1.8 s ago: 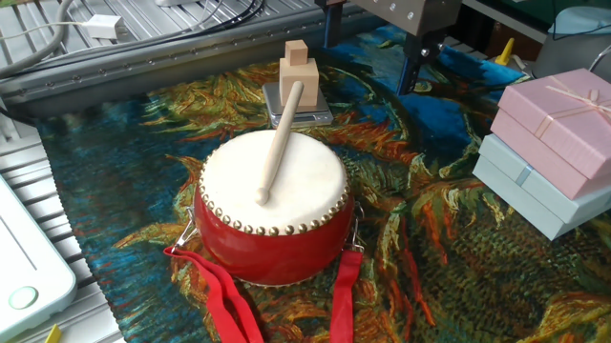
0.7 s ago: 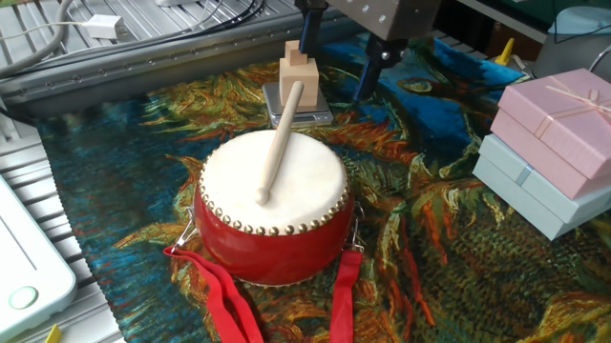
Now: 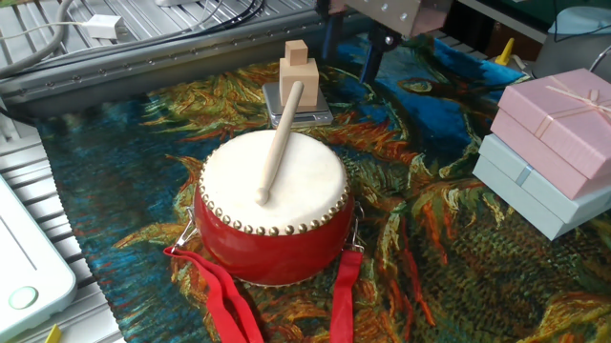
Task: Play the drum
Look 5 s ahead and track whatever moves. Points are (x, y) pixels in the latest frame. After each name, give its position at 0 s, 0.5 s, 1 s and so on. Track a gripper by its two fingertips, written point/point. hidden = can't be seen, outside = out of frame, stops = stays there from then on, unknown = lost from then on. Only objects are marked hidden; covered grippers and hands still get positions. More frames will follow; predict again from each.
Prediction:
gripper: (350, 54)/(345, 51) (371, 59)/(366, 56) (352, 48)/(347, 45) (317, 44)/(311, 42) (326, 44)/(319, 42) (322, 36)/(315, 33) (325, 34)/(319, 32) (326, 29)/(320, 27) (332, 30)/(326, 28) (335, 28)/(328, 26) (340, 30)/(333, 27)

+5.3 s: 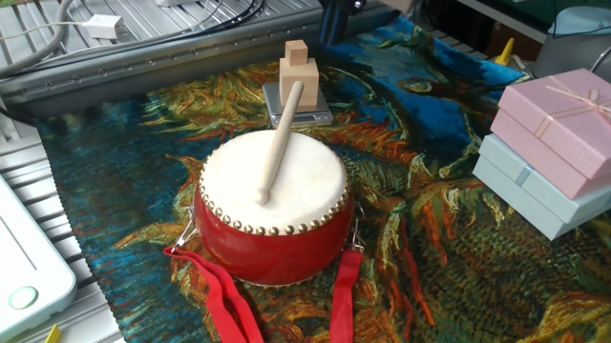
gripper: (329, 25)/(324, 23) (323, 27)/(317, 24) (328, 36)/(322, 34) (307, 18)/(301, 17) (285, 9)/(279, 8) (280, 14)/(261, 12) (290, 29)/(253, 25) (300, 48)/(264, 43) (303, 63)/(268, 57) (313, 75)/(278, 69) (316, 84)/(282, 77)

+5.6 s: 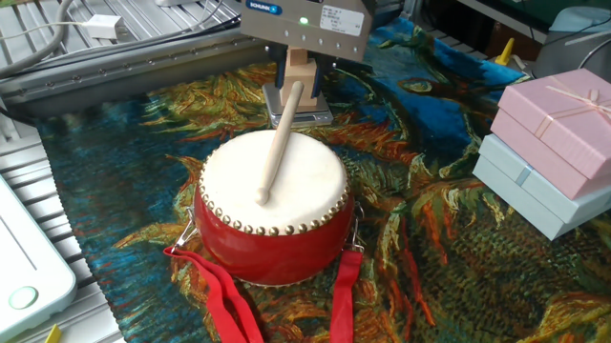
gripper: (316, 86)/(282, 78) (327, 80)/(294, 75) (343, 75)/(294, 69) (325, 83)/(275, 73) (321, 89)/(270, 79) (323, 88)/(272, 78) (322, 93)/(271, 84) (320, 106)/(270, 97) (312, 108)/(279, 103) (313, 110)/(280, 104) (304, 114)/(288, 110)

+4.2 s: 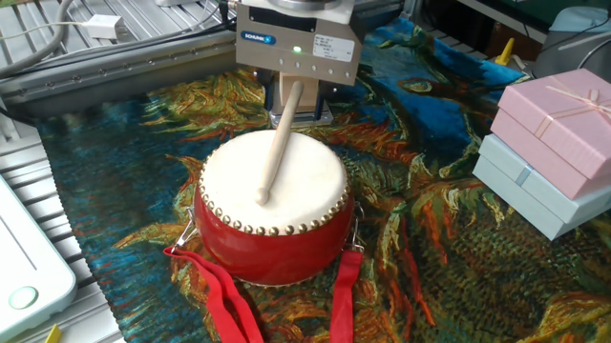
wooden drumstick: (281, 141) (281, 141) (281, 141) (276, 142) (272, 142) (277, 131) (281, 113) (285, 92) (285, 86) (283, 97) (281, 116)
gripper: (312, 109)/(279, 103) (313, 110)/(281, 104) (303, 116)/(286, 112) (295, 119)/(290, 118) (292, 120)/(286, 119) (297, 111)/(292, 109) (306, 88)/(300, 86) (314, 65)/(309, 63) (317, 57)/(312, 56) (311, 75)/(306, 74) (301, 116)/(296, 114)

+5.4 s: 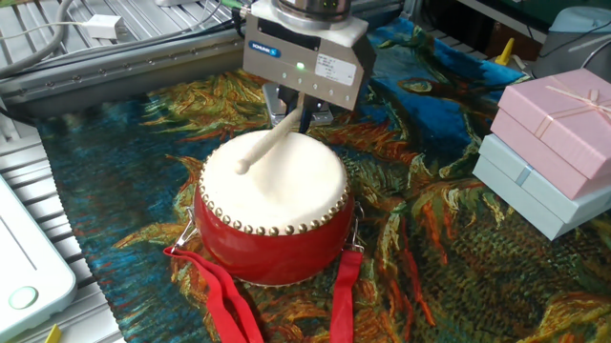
wooden drumstick: (279, 132) (278, 114) (278, 95) (277, 100) (273, 118) (269, 135) (268, 143) stops
gripper: (301, 121)/(296, 120) (305, 97)/(300, 95) (307, 73)/(301, 71) (306, 76)/(301, 74) (304, 96)/(299, 94) (300, 112)/(295, 110) (300, 121)/(295, 120) (298, 125)/(293, 123) (303, 127)/(287, 122) (304, 126)/(288, 121) (319, 129)/(275, 114)

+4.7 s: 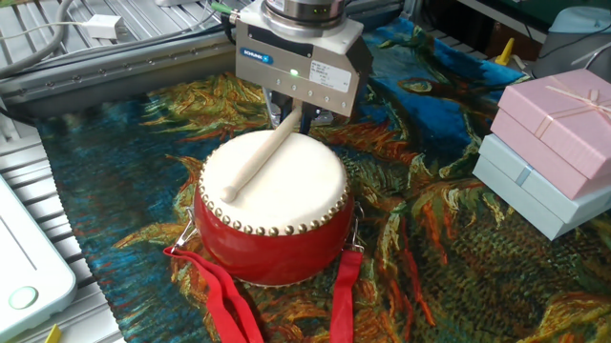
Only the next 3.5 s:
gripper: (309, 128)/(283, 118) (321, 129)/(273, 113) (324, 118)/(276, 103) (331, 100)/(282, 85) (329, 84)/(299, 71) (331, 76)/(328, 73) (350, 82)/(348, 79) (367, 71)/(364, 68)

